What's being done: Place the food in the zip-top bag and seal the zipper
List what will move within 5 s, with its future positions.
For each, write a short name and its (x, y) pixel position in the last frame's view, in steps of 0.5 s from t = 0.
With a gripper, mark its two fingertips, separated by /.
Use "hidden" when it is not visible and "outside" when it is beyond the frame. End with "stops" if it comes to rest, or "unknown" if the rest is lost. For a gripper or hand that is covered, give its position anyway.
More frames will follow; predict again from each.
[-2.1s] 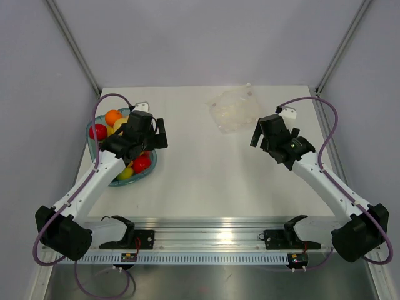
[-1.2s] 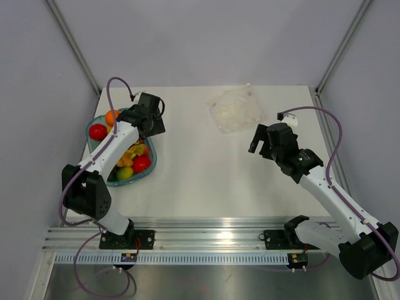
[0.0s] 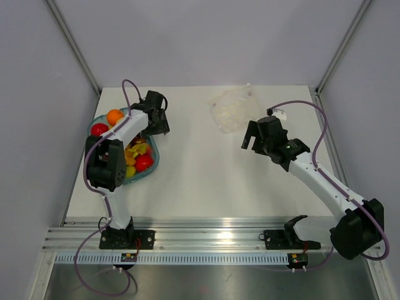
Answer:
clear zip-top bag: (236, 109) (236, 109) (236, 109) (229, 121) (223, 135) (228, 149) (229, 147) (229, 147) (232, 149) (239, 156) (231, 155)
teal fruit basket: (123, 146) (131, 145) (137, 143) stops
orange-yellow ginger root: (125, 153) (132, 150) (137, 147) stops
bunch of purple grapes: (112, 154) (120, 152) (126, 151) stops
yellow pear: (125, 125) (132, 124) (138, 122) hidden (138, 122) hidden hidden hidden hidden hidden (138, 122)
red apple: (99, 131) hidden hidden hidden hidden (112, 128) (112, 128) hidden hidden hidden (112, 128)
robot's left gripper: (150, 137)/(164, 133) (162, 133)/(179, 130) (161, 118)/(181, 117) (159, 129)/(179, 128) (169, 128)/(187, 126) (183, 142)/(198, 138) (172, 133)/(188, 129) (151, 133)/(169, 128) (150, 141)/(168, 136) (157, 150)/(174, 145) (190, 154)/(204, 149)
robot's right gripper: (245, 142)/(266, 147) (236, 121)/(255, 127) (239, 123)/(254, 134) (239, 120)/(239, 120) (240, 138)/(240, 138) (244, 152)/(259, 156) (233, 127)/(249, 130) (205, 129)/(219, 131) (210, 135)/(216, 135) (222, 145)/(222, 145) (222, 140)/(222, 140)

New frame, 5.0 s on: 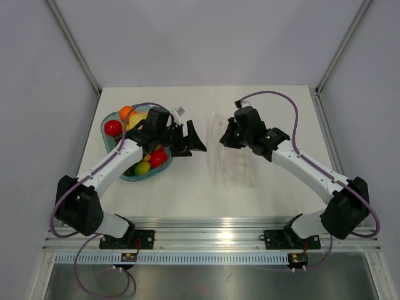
clear zip-top bag: (231, 155) (231, 158) (229, 154) (228, 153) (226, 152) (223, 150) (222, 150) (223, 150) (223, 151) stops
orange-yellow ginger root: (137, 147) (137, 147) (137, 147) (137, 147) (137, 147) (137, 147) (137, 147) (137, 147) (138, 146) (137, 145) (141, 134)
robot's left gripper: (192, 154)/(206, 149) (206, 148)/(218, 143) (209, 146)/(209, 146) (204, 147)/(205, 147) (188, 136)/(203, 136) (141, 134)/(155, 129) (133, 157)/(146, 148) (132, 155)/(144, 145) (135, 153)/(144, 146) (137, 149)/(141, 146) (140, 138)/(144, 136)
robot's right gripper: (222, 141)/(222, 141) (222, 143)/(222, 143) (232, 141)/(232, 141) (236, 140)/(236, 140) (225, 135)/(225, 135) (219, 134)/(219, 134) (217, 135)/(217, 135) (216, 136)/(216, 136) (215, 136)/(215, 136) (214, 136)/(214, 136) (211, 135)/(211, 135)

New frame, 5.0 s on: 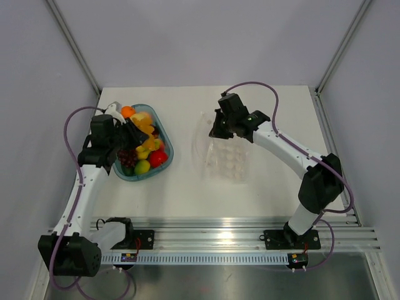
clear zip-top bag: (219, 149) (218, 151) (218, 152) (217, 153) (218, 153) (216, 153) (216, 154) (216, 154) (215, 154) (211, 152) (202, 149)
orange-yellow ginger root: (141, 133) (177, 138) (195, 145) (199, 146) (231, 159) (232, 159) (233, 159) (233, 159) (233, 159) (228, 158) (217, 155)
bunch of purple grapes: (126, 151) (126, 151) (126, 151) (126, 151) (126, 151) (126, 151) (126, 151) (127, 151) (125, 150) (125, 145) (142, 135)
robot's left gripper: (144, 137)/(148, 136) (182, 145)/(185, 144) (192, 148)/(195, 147) (197, 148)/(200, 147) (186, 147)/(199, 146) (149, 143)/(158, 141) (114, 156)/(132, 143) (118, 158)/(131, 147) (120, 148)/(122, 146) (119, 144)/(122, 142) (139, 133)/(142, 132)
robot's right gripper: (211, 135)/(211, 135) (208, 136)/(208, 136) (205, 139)/(205, 139) (203, 140)/(203, 140) (206, 139)/(206, 139) (206, 140)/(206, 140) (207, 141)/(207, 141) (206, 142)/(206, 142) (206, 142)/(206, 142) (205, 141)/(205, 141) (192, 132)/(192, 132)

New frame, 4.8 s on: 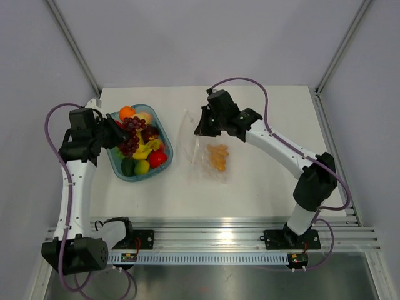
clear zip-top bag: (203, 148) (201, 149) (202, 149) (201, 149) (200, 154) (200, 152) (200, 151) (199, 156) (201, 162) (202, 169) (201, 166)
orange-yellow ginger root: (218, 156) (214, 154) (214, 154) (214, 154) (213, 163) (214, 157) (214, 155) (212, 164) (213, 171) (214, 178) (213, 172)
bunch of purple grapes: (131, 136) (161, 136) (170, 142) (172, 146) (174, 144) (178, 150) (180, 148) (179, 145) (188, 157) (196, 168) (196, 166)
robot's left gripper: (127, 136)/(129, 134) (154, 136)/(157, 136) (167, 142)/(169, 141) (175, 143)/(177, 143) (176, 140)/(179, 140) (182, 143)/(185, 141) (183, 148)/(186, 147) (181, 141)/(188, 137) (180, 143)/(187, 141) (166, 148)/(174, 147) (167, 158)/(175, 156)
robot's right gripper: (196, 133)/(196, 133) (191, 134)/(191, 134) (191, 135)/(191, 135) (190, 136)/(190, 136) (185, 140)/(185, 140) (184, 140)/(184, 140) (183, 141)/(183, 141) (182, 142)/(182, 142) (183, 147)/(183, 147) stops

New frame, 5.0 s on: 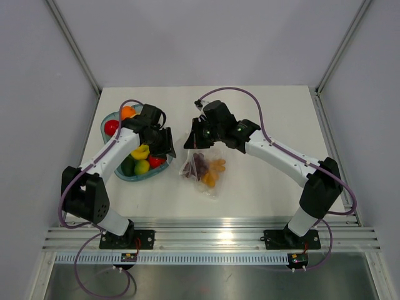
clear zip-top bag: (201, 166) (201, 166) (201, 165) (195, 146) (207, 148) (204, 150) stops
orange-yellow ginger root: (212, 172) (213, 171) (213, 170) (186, 160) (205, 153) (207, 156) stops
bunch of purple grapes: (196, 166) (196, 166) (198, 165) (197, 159) (212, 154) (212, 157) stops
robot's left gripper: (167, 158)/(175, 156) (166, 161)/(175, 159) (175, 160)/(175, 160) (196, 134)/(196, 134) (191, 142)/(191, 142) (175, 137)/(181, 137) (133, 132)/(152, 124) (125, 125)/(145, 118) (126, 125)/(146, 120) (129, 125)/(145, 121) (127, 129)/(143, 124)
robot's right gripper: (185, 146)/(185, 146) (185, 146)/(185, 146) (189, 143)/(189, 143) (214, 129)/(214, 129) (220, 139)/(220, 139) (213, 134)/(213, 134) (210, 133)/(210, 133) stops

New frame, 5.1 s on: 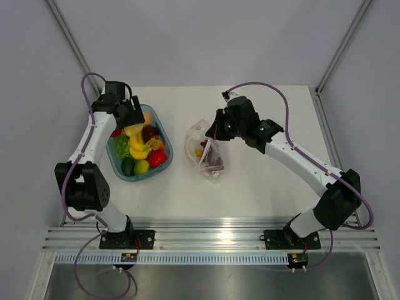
yellow pear: (133, 126) (174, 135) (192, 139) (193, 147) (194, 155) (195, 156) stops
robot's left gripper: (126, 126)/(142, 122) (165, 130)/(182, 129) (190, 137)/(205, 135) (187, 140)/(203, 137) (185, 138)/(203, 135) (128, 119)/(149, 111) (96, 132)/(112, 119) (103, 133)/(119, 120) (103, 134)/(118, 122) (105, 133)/(117, 124) (105, 129)/(118, 120)

